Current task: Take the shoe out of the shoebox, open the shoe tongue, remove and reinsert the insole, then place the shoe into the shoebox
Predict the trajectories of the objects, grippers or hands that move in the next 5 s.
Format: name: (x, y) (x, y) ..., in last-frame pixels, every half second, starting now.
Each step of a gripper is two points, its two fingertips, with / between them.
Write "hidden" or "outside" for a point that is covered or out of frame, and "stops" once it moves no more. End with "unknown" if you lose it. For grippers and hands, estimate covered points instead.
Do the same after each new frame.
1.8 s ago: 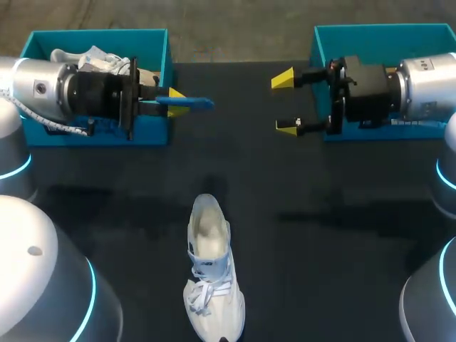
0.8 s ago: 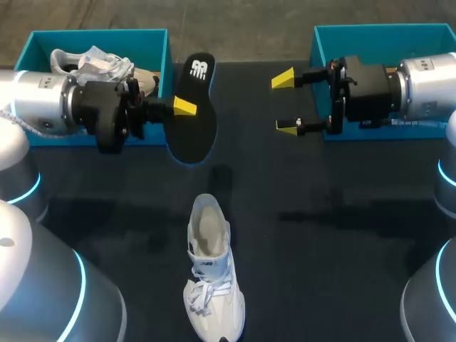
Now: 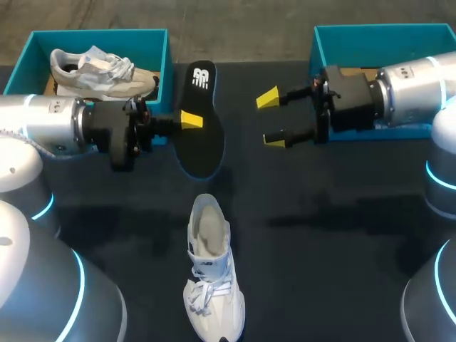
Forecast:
black insole with blue underside: (199, 122) (204, 125) (210, 127) (216, 127) (217, 125) (218, 125) (219, 125) (221, 127) stops
robot's left gripper: (202, 124)/(202, 126) (205, 126)/(205, 128) (214, 128)/(214, 130) (219, 129)/(219, 131) (220, 127)/(220, 129) (221, 127)/(221, 128) (222, 127)/(222, 128) (223, 128)/(223, 130) (224, 129)/(224, 130) (224, 127)/(224, 131) (210, 118)/(209, 143)
robot's right gripper: (257, 106)/(263, 138) (252, 110)/(257, 140) (245, 115)/(249, 143) (233, 124)/(237, 145) (226, 132)/(229, 148) (224, 138)/(225, 149) (225, 141)/(227, 149) (226, 143)/(228, 150) (226, 144)/(227, 148) (227, 144)/(227, 145) (232, 146)/(232, 147)

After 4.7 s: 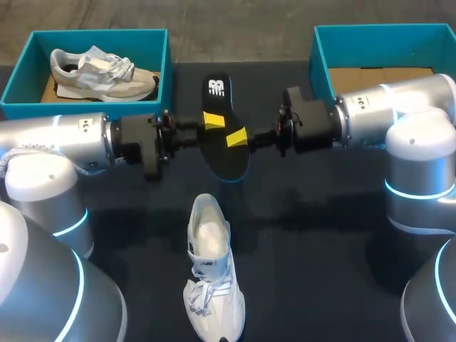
black insole with blue underside: (222, 129) (224, 130) (227, 131) (226, 132) (227, 143) (226, 151) (223, 156) (219, 161) (209, 162) (199, 162) (196, 164)
robot's left gripper: (223, 122)/(223, 134) (197, 121)/(191, 151) (187, 121)/(177, 154) (181, 131)/(164, 169) (169, 135)/(149, 172) (171, 140)/(151, 179) (166, 156)/(146, 194) (164, 164)/(146, 202) (157, 174)/(142, 211) (161, 174)/(145, 209) (171, 180)/(154, 213)
robot's right gripper: (227, 144)/(228, 145) (234, 147)/(235, 147) (234, 149)/(234, 150) (232, 153)/(232, 153) (233, 168)/(233, 168) (233, 168)/(233, 169) (233, 183)/(234, 183) (228, 190)/(228, 189) (217, 193)/(217, 192) (205, 194)/(205, 194) (204, 195)/(204, 194)

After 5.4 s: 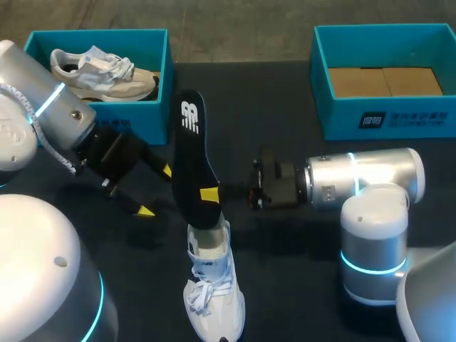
black insole with blue underside: (194, 162) (203, 162) (208, 165) (204, 165) (201, 166) (203, 169) (206, 169) (211, 173) (214, 177) stops
robot's left gripper: (171, 182)/(153, 214) (173, 188)/(155, 219) (178, 193)/(159, 223) (177, 195)/(158, 226) (178, 200)/(159, 230) (178, 202)/(160, 231) (179, 202)/(160, 231) stops
robot's right gripper: (201, 195)/(201, 194) (209, 195)/(209, 194) (213, 199)/(213, 199) (210, 198)/(210, 198) (206, 199)/(207, 198) (208, 203)/(209, 202) (211, 201)/(211, 200) (216, 206)/(217, 206) (219, 210)/(219, 209) (213, 208)/(213, 207) (210, 207)/(211, 206)

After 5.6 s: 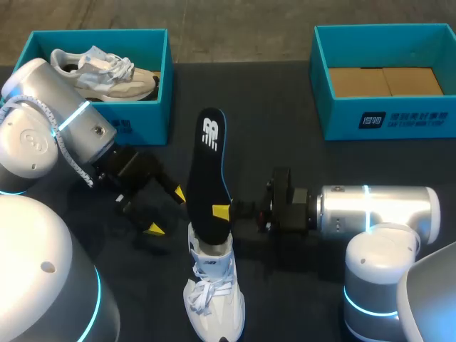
black insole with blue underside: (209, 179) (205, 180) (205, 183) (206, 185) (208, 187) (209, 189) (210, 191) (211, 194) (211, 196) (210, 200) (209, 202)
robot's left gripper: (181, 204)/(163, 232) (181, 204)/(163, 232) (182, 206)/(165, 236) (178, 211)/(164, 243) (178, 214)/(164, 246) (178, 217)/(165, 249) stops
robot's right gripper: (213, 211)/(213, 210) (209, 212)/(209, 212) (209, 214)/(209, 213) (209, 216)/(209, 216) (210, 218)/(210, 218) (211, 220)/(211, 219) (213, 221)/(213, 220) (214, 223)/(214, 222) (213, 224)/(214, 224) (213, 228)/(213, 228) (211, 234)/(212, 233)

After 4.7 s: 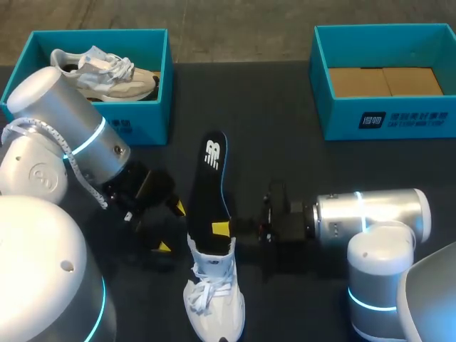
robot's right gripper: (213, 230)/(213, 229) (212, 234)/(212, 234) (211, 232)/(211, 232) (210, 230)/(210, 229) (211, 234)/(211, 234) (208, 231)/(209, 228) (206, 228)/(207, 224) (204, 223)/(206, 218) (202, 215)/(204, 210) (201, 210)/(202, 210) (204, 213)/(204, 213)

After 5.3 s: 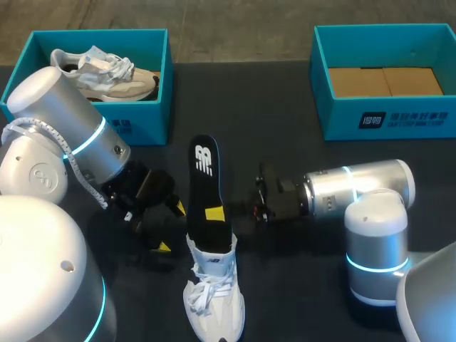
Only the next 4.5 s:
black insole with blue underside: (207, 206) (207, 210) (207, 214) (207, 219) (207, 218) (207, 217) (206, 219) (207, 226) (208, 232) (207, 234)
robot's right gripper: (206, 215)/(206, 215) (206, 223)/(206, 222) (206, 233)/(206, 233) (204, 234)/(205, 231) (201, 225)/(202, 220) (198, 217)/(198, 213) (195, 213)/(195, 212) (196, 222)/(196, 221) (198, 234)/(198, 234) (195, 231)/(196, 228)

